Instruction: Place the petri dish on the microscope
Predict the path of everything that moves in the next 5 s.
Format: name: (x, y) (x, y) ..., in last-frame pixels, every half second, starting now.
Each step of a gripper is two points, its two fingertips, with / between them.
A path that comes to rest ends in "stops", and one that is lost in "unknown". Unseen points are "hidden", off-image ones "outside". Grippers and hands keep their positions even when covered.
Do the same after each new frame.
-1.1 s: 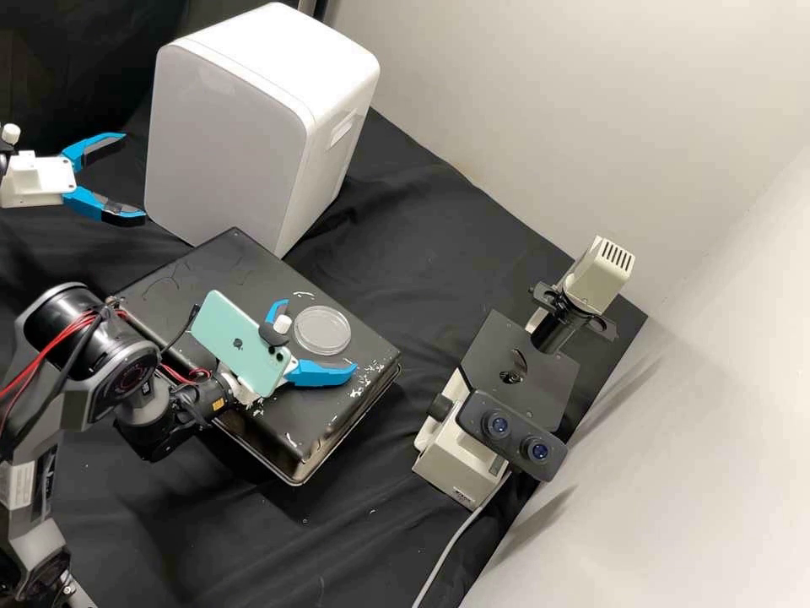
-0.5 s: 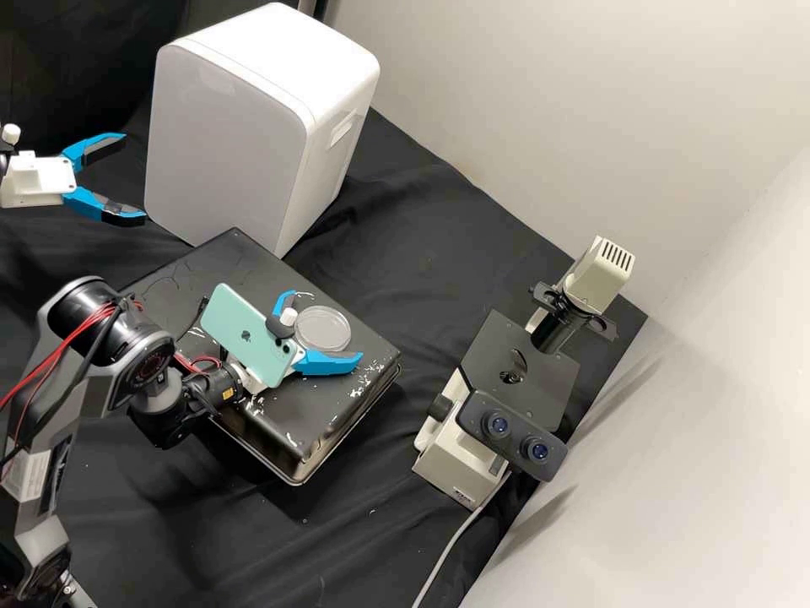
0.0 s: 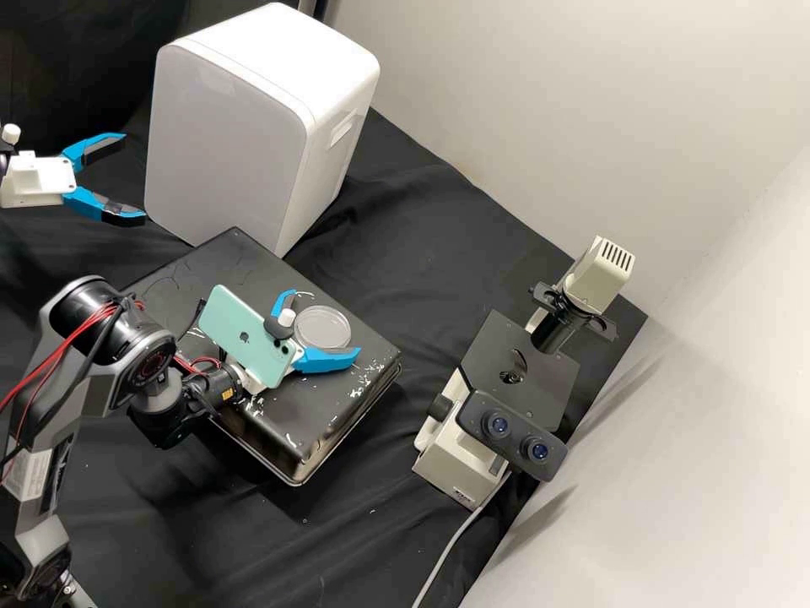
clear petri dish: (323, 329) (322, 327) (321, 327) (321, 330) (349, 352) (372, 357) (398, 354) (424, 349) (452, 354) (469, 360) (480, 355)
right gripper: (299, 291)/(361, 350) (308, 295)/(356, 341) (310, 295)/(356, 339) (310, 299)/(356, 343) (338, 319)/(384, 368) (363, 323)/(405, 375) (391, 320)/(431, 371) (417, 317)/(457, 365) (445, 320)/(484, 372) (462, 326)/(500, 379) (474, 322)/(511, 371)

